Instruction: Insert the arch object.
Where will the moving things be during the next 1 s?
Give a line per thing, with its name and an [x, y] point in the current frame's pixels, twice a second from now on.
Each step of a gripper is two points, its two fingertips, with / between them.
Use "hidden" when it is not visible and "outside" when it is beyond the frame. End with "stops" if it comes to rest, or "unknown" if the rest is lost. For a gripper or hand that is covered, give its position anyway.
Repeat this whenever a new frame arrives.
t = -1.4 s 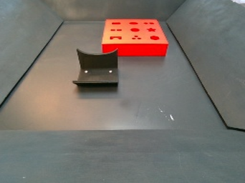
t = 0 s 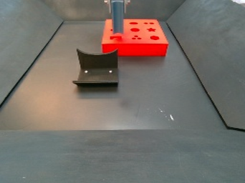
blue arch peg: [118, 17] [117, 19] [116, 22]
robot gripper: [110, 13]/[125, 13] [109, 15]/[124, 15] [108, 18]/[123, 18]

